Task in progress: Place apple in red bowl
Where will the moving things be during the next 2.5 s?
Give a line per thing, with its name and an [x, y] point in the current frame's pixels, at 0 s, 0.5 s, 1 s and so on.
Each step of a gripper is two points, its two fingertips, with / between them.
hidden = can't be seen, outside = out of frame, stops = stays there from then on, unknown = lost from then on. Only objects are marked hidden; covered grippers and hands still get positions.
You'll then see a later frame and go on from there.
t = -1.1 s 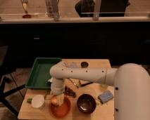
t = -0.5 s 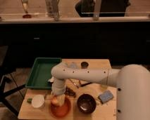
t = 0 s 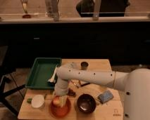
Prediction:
red apple: [57, 101] [58, 101] [58, 101] [58, 101] [58, 102] [62, 106]
robot's right gripper: [57, 103]/[56, 102] [57, 103]/[56, 103] [58, 104]/[56, 103] [62, 108]/[52, 101] [65, 108]/[51, 98] [65, 107]/[51, 98]

